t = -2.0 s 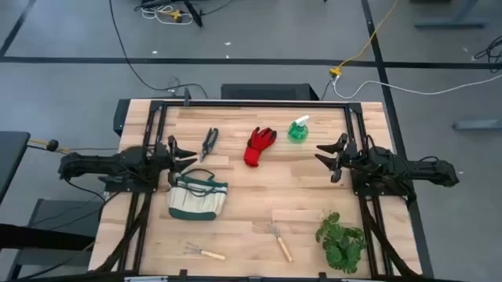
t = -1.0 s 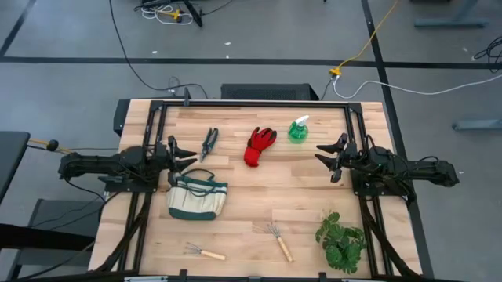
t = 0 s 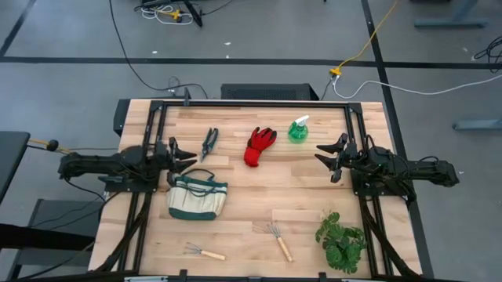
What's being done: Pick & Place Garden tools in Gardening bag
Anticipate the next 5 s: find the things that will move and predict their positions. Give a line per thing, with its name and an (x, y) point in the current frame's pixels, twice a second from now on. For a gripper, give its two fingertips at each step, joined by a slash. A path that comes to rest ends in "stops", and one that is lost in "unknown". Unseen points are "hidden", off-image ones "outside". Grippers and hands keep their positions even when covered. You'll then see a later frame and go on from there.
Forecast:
white and green canvas gardening bag: (198, 198) (198, 198) (198, 198) (198, 198) (198, 198) (198, 198) (197, 198) (196, 197) (203, 190) (213, 177) (222, 164)
robot's left gripper: (197, 156)/(197, 161) (200, 169)/(201, 174) (201, 183)/(200, 189) (191, 184)/(190, 190) (193, 188)/(191, 193) (195, 189)/(193, 195) (195, 192)/(195, 194) (199, 191)/(199, 191) (201, 183)/(201, 183) (206, 171)/(206, 171) (219, 162)/(219, 162)

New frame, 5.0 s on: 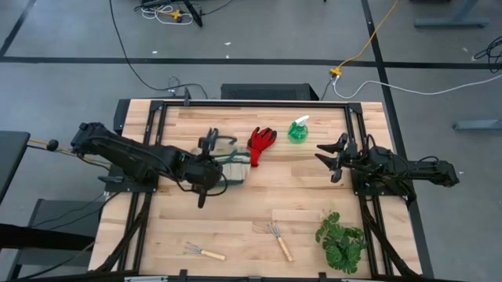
white and green canvas gardening bag: (222, 164) (232, 176) (236, 186) (234, 191) (231, 196) (229, 198) stops
robot's left gripper: (219, 162)/(219, 162) (231, 185)/(231, 185) (232, 197)/(232, 197) (228, 213)/(228, 213) (225, 220)/(225, 221) (223, 225)/(223, 225) (223, 225)/(223, 225) (224, 225)/(224, 226) (223, 226)/(223, 227) stops
robot's right gripper: (315, 154)/(316, 146) (316, 152)/(318, 144) (315, 153)/(316, 146) (308, 155)/(308, 148) (278, 165)/(279, 157) (242, 187)/(242, 177) (239, 189)/(240, 180) (233, 191)/(234, 181) stops

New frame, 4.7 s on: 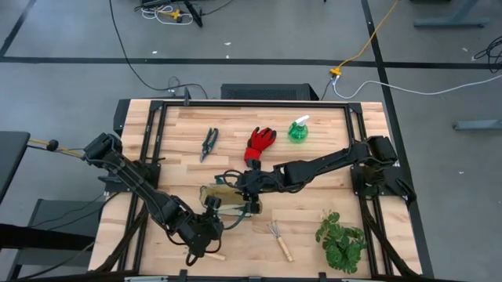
robot's left gripper: (223, 228)/(223, 228) (224, 227)/(223, 231) (226, 217)/(225, 225) (228, 201)/(227, 209) (225, 198)/(224, 206) (224, 199)/(223, 207) (224, 202)/(223, 206) (223, 206)/(223, 206) (222, 213)/(222, 213) (223, 228)/(223, 228) (224, 233)/(224, 233)
robot's right gripper: (236, 193)/(236, 184) (236, 194)/(236, 185) (236, 194)/(236, 185) (236, 194)/(236, 185) (236, 194)/(236, 185) (236, 194)/(236, 185) (236, 192)/(237, 187) (238, 190)/(238, 189) (239, 181)/(239, 181) (240, 169)/(240, 169) (242, 164)/(242, 164)

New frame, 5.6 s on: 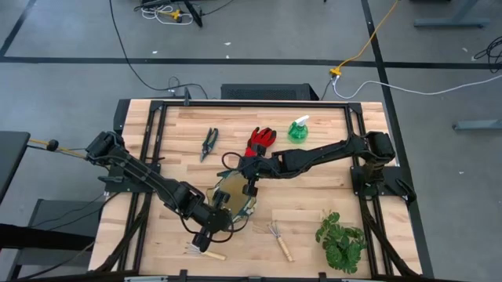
robot's left gripper: (225, 227)/(225, 228) (227, 225)/(226, 228) (228, 221)/(225, 229) (230, 217)/(227, 226) (231, 214)/(229, 224) (235, 212)/(233, 222) (234, 201)/(232, 211) (213, 156)/(216, 166) (202, 142)/(206, 151) (210, 135)/(214, 143) (207, 130)/(211, 136)
robot's right gripper: (240, 169)/(240, 169) (239, 173)/(239, 172) (236, 178)/(237, 173) (236, 180)/(237, 171) (235, 181)/(236, 172) (235, 181)/(236, 171) (238, 176)/(239, 166) (248, 170)/(249, 160) (256, 160)/(259, 150) stops

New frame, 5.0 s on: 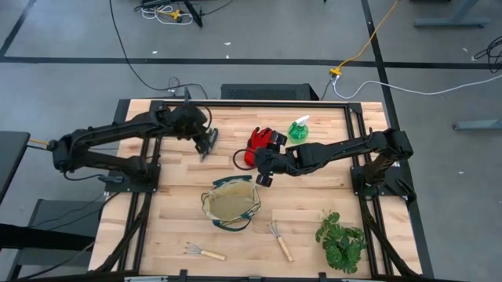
dark teal pruning shears: (209, 143) (209, 143) (209, 143) (209, 143) (207, 143) (206, 142) (205, 142) (204, 144) (203, 145) (206, 155) (211, 176)
robot's left gripper: (207, 130)/(211, 136) (206, 130)/(210, 135) (209, 131)/(212, 134) (206, 131)/(210, 134) (207, 131)/(210, 133) (208, 133)/(212, 135) (209, 134)/(210, 135) (202, 123)/(203, 124) (208, 124)/(209, 126) (215, 144)/(215, 147) (219, 165)/(218, 168)

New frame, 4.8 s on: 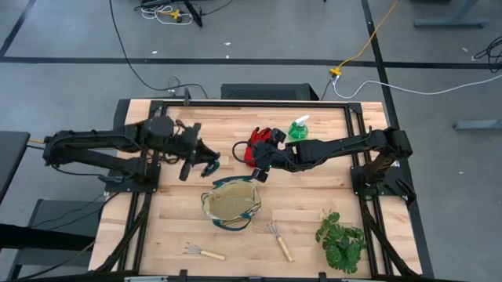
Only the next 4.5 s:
dark teal pruning shears: (210, 168) (214, 186) (220, 197) (218, 200) (215, 200) (212, 200) (211, 201) (211, 204) (212, 206) (233, 205)
robot's left gripper: (219, 158)/(218, 160) (221, 177)/(220, 180) (228, 186)/(228, 189) (221, 188)/(222, 191) (212, 185)/(213, 187) (212, 190)/(212, 193) (214, 194)/(214, 196) stops

